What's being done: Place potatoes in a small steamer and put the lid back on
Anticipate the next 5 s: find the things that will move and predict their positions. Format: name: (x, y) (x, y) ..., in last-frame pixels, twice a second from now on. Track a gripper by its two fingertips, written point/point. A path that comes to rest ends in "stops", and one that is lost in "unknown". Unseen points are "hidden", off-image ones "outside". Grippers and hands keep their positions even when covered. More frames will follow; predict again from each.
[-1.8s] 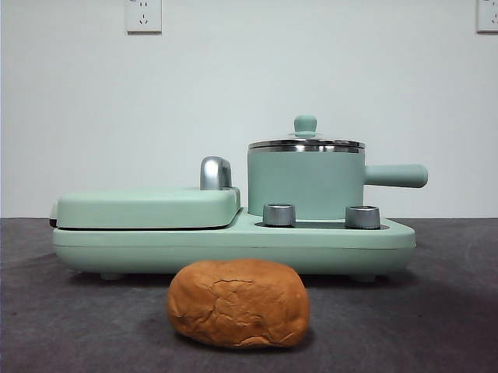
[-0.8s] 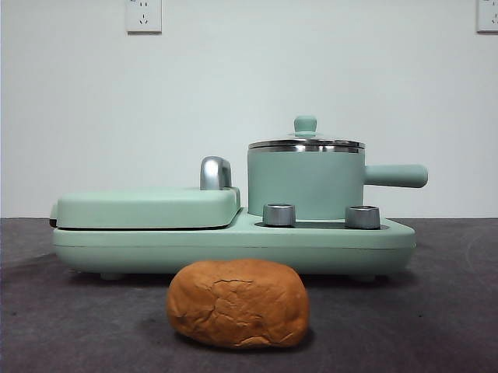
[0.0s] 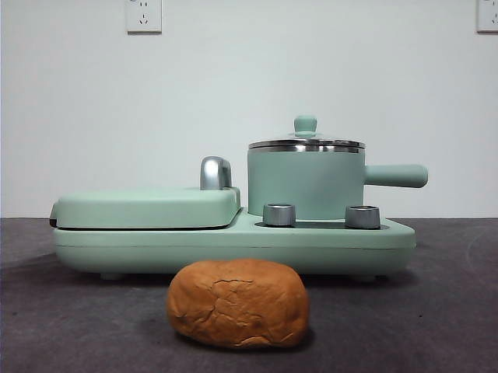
glass lid with green knob: (306, 136) (306, 136) (306, 136) (306, 136) (306, 136) (306, 136) (306, 136) (306, 136) (307, 137) (299, 116) (282, 88)
left gripper: outside (1, 57)/(17, 54) (45, 39)/(70, 35) (145, 39)/(173, 30) (209, 78)/(238, 66) (260, 94)/(289, 82) (291, 114)/(320, 102) (294, 129)/(322, 124) (306, 130)/(321, 127) (300, 105)/(314, 102) (282, 73)/(297, 69)

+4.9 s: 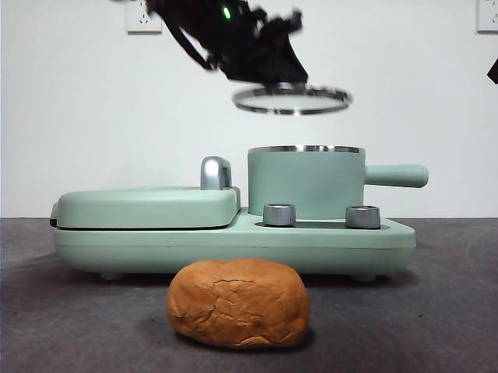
glass lid with green knob: (292, 96) (242, 60) (152, 57) (69, 43) (29, 43) (27, 45) (24, 48) stops
brown potato: (238, 304) (238, 304) (238, 304) (238, 304) (238, 304) (238, 305) (251, 289) (294, 181) (318, 91) (302, 126) hidden
left gripper: (293, 82)/(307, 78) (238, 39)/(256, 33) (149, 32)/(171, 26) (60, 14)/(85, 9) (16, 10)/(42, 5) (13, 13)/(39, 8) (10, 16)/(37, 11) stops
right gripper: (489, 75)/(496, 83) (474, 73)/(482, 80) (434, 91)/(451, 96) (359, 132)/(376, 135) (290, 211)/(311, 203) (252, 285)/(281, 266) (260, 292)/(292, 272) (296, 173)/(335, 162) (313, 81)/(350, 79) (297, 118)/(329, 116) (295, 130)/(327, 130)

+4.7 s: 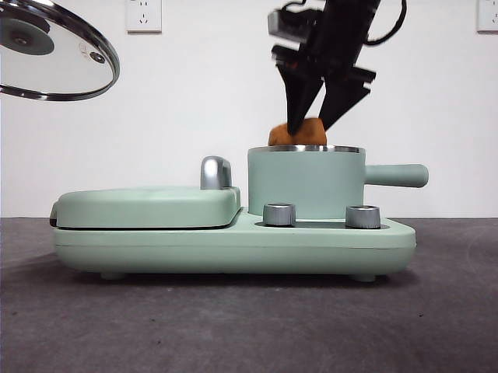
glass lid with green knob: (23, 49) (23, 49) (25, 48) (46, 40) (114, 31) (201, 61) (262, 85) (292, 103) (305, 121) (306, 133) (309, 135)
left gripper: (10, 16)/(37, 12) (10, 16)/(37, 12) (12, 15)/(39, 11) (34, 9)/(60, 5) (107, 6)/(131, 2) (199, 41)/(219, 35) (261, 71)/(277, 66) (291, 91)/(306, 86) (305, 112)/(318, 107) (307, 126)/(320, 122) (310, 131)/(324, 127)
right gripper: (292, 133)/(323, 131) (297, 129)/(329, 130) (316, 101)/(350, 106) (387, 7)/(424, 19) (429, 12)/(469, 26) outside outside outside outside outside outside

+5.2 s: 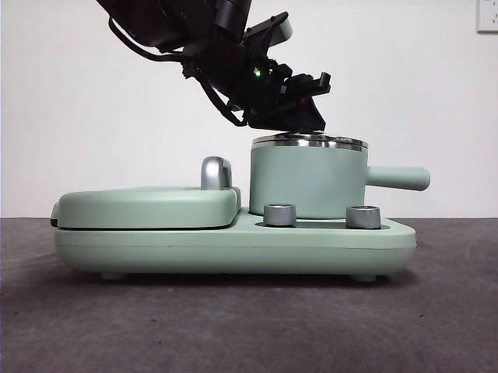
left gripper: (311, 131)/(325, 127) (291, 115)/(314, 111) (217, 82)/(242, 66) (132, 71)/(158, 49) (61, 74)/(91, 47) (27, 68)/(47, 49) (31, 51)/(34, 44) (28, 43)/(32, 35) outside outside outside
right gripper: outside outside outside (465, 2)/(496, 8) (459, 14)/(495, 27) (459, 22)/(484, 36) (463, 22)/(472, 28) (462, 21)/(472, 27) stops

